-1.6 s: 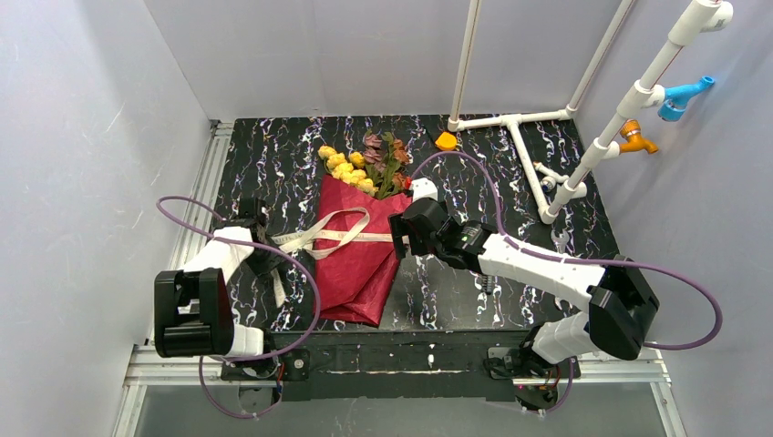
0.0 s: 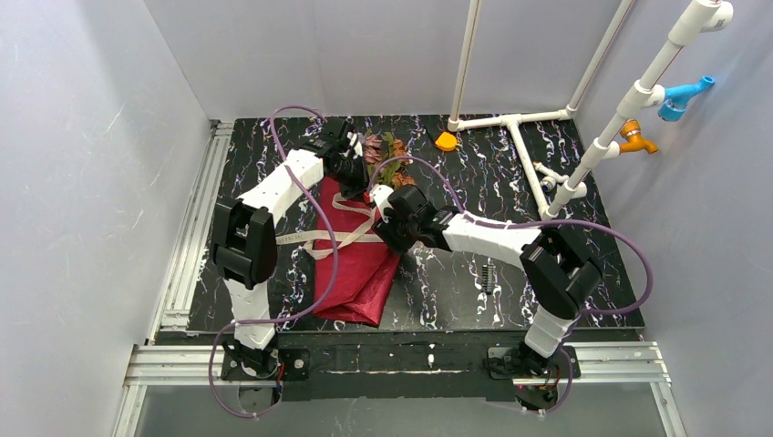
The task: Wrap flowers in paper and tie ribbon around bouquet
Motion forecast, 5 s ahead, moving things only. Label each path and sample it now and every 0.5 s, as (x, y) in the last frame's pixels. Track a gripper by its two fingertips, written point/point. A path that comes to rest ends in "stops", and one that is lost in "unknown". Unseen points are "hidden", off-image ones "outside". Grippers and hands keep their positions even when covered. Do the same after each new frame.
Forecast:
left gripper: (365, 197)/(353, 199) (366, 197)/(355, 200) (367, 198)/(357, 200) (368, 198)/(359, 200) (369, 208)/(359, 210) (370, 219)/(359, 221) (367, 217)/(353, 220) (367, 216)/(352, 218) (367, 213)/(347, 216) (366, 225)/(336, 228) (361, 231)/(328, 234)

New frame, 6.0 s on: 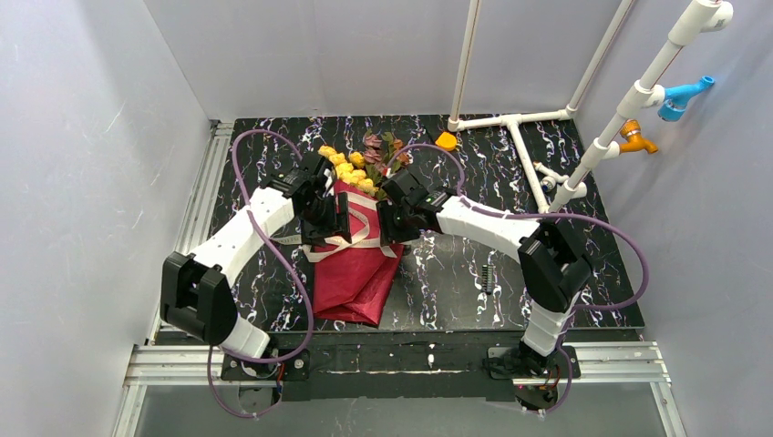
cream ribbon: (344, 239) (345, 239) (346, 239) (347, 239) (347, 239) (347, 239) (347, 239) (348, 239) (351, 239) (357, 240) (364, 241)
left gripper: (348, 240)/(312, 244) (340, 248)/(304, 251) (332, 256)/(296, 258) (323, 263)/(288, 265) (322, 265)/(287, 266) (322, 266)/(287, 266) (322, 266)/(287, 266) (322, 266)/(287, 266) (317, 264)/(284, 266) (304, 252)/(281, 258) (299, 239)/(288, 246)
right gripper: (383, 237)/(394, 245) (384, 241)/(395, 249) (384, 246)/(395, 252) (385, 251)/(396, 255) (384, 251)/(395, 256) (386, 247)/(397, 252) (388, 247)/(399, 251) (390, 248)/(400, 252) (395, 247)/(404, 252) (408, 242)/(416, 253) (419, 239)/(428, 258)

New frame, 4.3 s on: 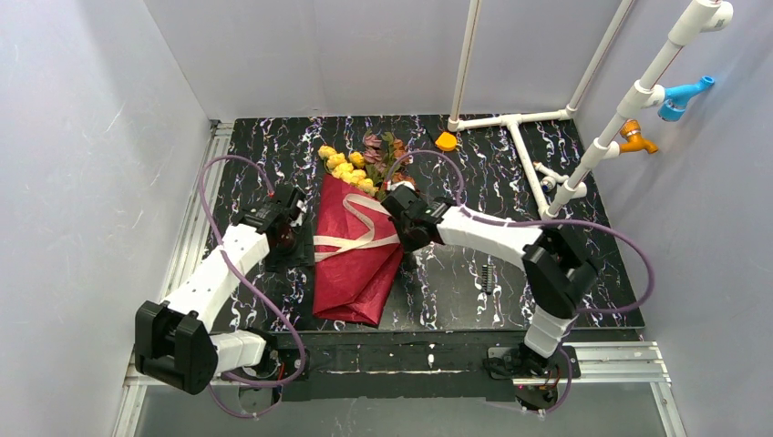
left gripper: (307, 260)/(278, 266) (299, 237)/(287, 244) (301, 245)/(290, 255) (302, 221)/(283, 248) (299, 230)/(288, 245) (293, 237)/(288, 243) (267, 240)/(263, 246) (240, 245)/(233, 254) (249, 237)/(234, 254) (259, 230)/(235, 255) (267, 229)/(241, 258)
right gripper: (402, 244)/(411, 251) (418, 239)/(427, 257) (418, 240)/(428, 259) (418, 240)/(428, 260) (419, 240)/(428, 260) (428, 243)/(436, 259) (454, 247)/(459, 257) (464, 249)/(471, 260) (430, 249)/(442, 267) (395, 249)/(413, 274) (389, 247)/(407, 273)

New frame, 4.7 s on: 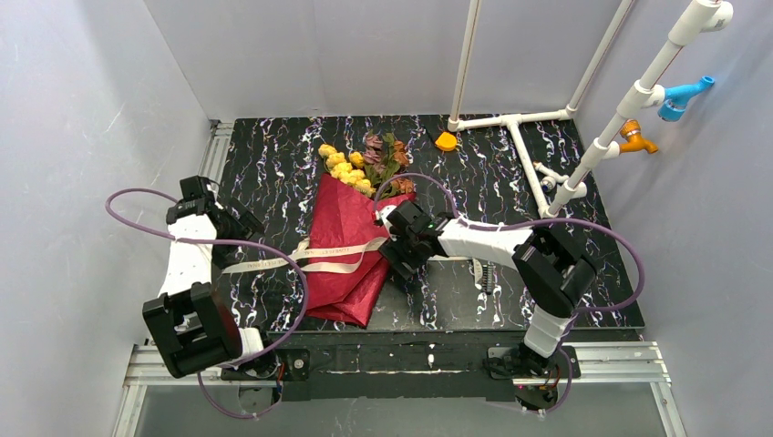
cream ribbon: (348, 254) (351, 253) (354, 253) (357, 252) (363, 252) (370, 249) (380, 242) (375, 236) (385, 237) (393, 247) (394, 252)
left gripper: (262, 227)/(236, 255) (270, 230)/(245, 260) (278, 232)/(254, 265) (285, 235)/(263, 270) (294, 248)/(283, 265) (295, 255)/(291, 261) (289, 253)/(285, 259) (265, 235)/(261, 241) (238, 239)/(234, 245) (224, 252)/(221, 258) (227, 256)/(223, 262)
right gripper: (383, 249)/(402, 276) (392, 247)/(410, 271) (401, 245)/(417, 266) (411, 243)/(424, 261) (416, 240)/(427, 255) (438, 235)/(444, 249) (475, 228)/(476, 243) (481, 230)/(480, 242) (520, 240)/(522, 248) (552, 248)/(554, 255) (547, 247)/(551, 258)

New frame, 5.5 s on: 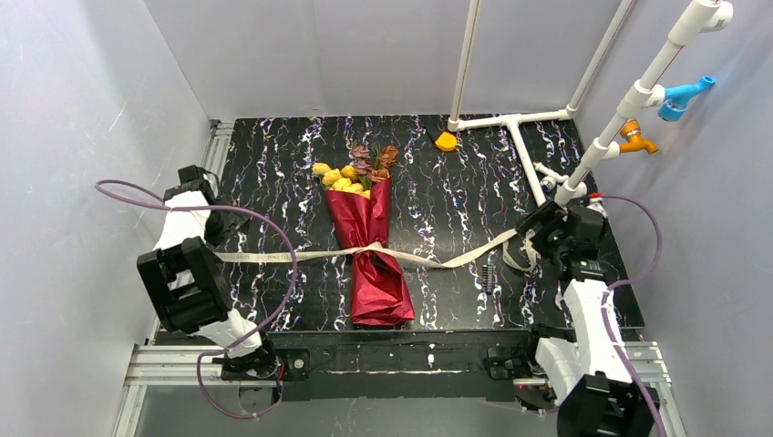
flower bouquet in red paper: (367, 233) (367, 233) (367, 233) (367, 232) (366, 227) (364, 213) (361, 193) (361, 193) (361, 193) (359, 198) (356, 212)
cream ribbon: (389, 252) (387, 252) (386, 252) (386, 252) (386, 246) (387, 235) (389, 219) (391, 221) (394, 221) (392, 221) (389, 231)
left gripper: (245, 223)/(221, 252) (288, 223)/(252, 255) (307, 230)/(276, 258) (322, 236)/(298, 261) (303, 241)/(293, 254) (294, 229)/(290, 236) (293, 204)/(288, 211) (286, 200)/(256, 224) (343, 221)/(311, 234) (349, 251)/(329, 257) (340, 270)/(310, 271)
right gripper: (519, 227)/(535, 249) (443, 234)/(439, 266) (419, 242)/(425, 269) (402, 249)/(417, 269) (426, 241)/(433, 255) (433, 231)/(436, 242) (427, 219)/(429, 230) (442, 201)/(447, 234) (459, 214)/(460, 249) (459, 216)/(460, 251) (467, 214)/(463, 250)

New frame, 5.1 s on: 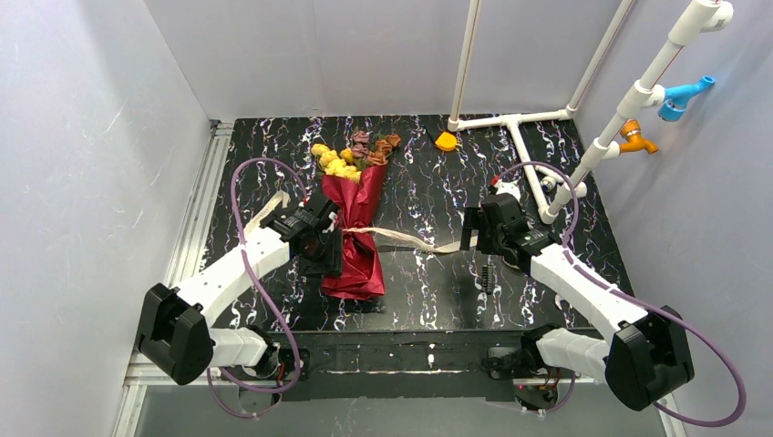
left gripper: (338, 273)/(307, 273) (377, 243)/(350, 246) (456, 243)/(437, 255) (462, 251)/(446, 264) (455, 249)/(442, 258) (447, 247)/(438, 252) (409, 231)/(401, 236) (372, 215)/(364, 219) (349, 208)/(341, 211) (351, 202)/(344, 207) (355, 200)/(348, 205)
right gripper: (469, 214)/(464, 250) (485, 211)/(477, 241) (533, 195)/(524, 217) (542, 197)/(531, 219) (539, 199)/(527, 221) (536, 200)/(523, 223) (525, 197)/(511, 222) (514, 195)/(499, 220) (483, 193)/(471, 223) (434, 204)/(428, 236) (397, 209)/(400, 231)

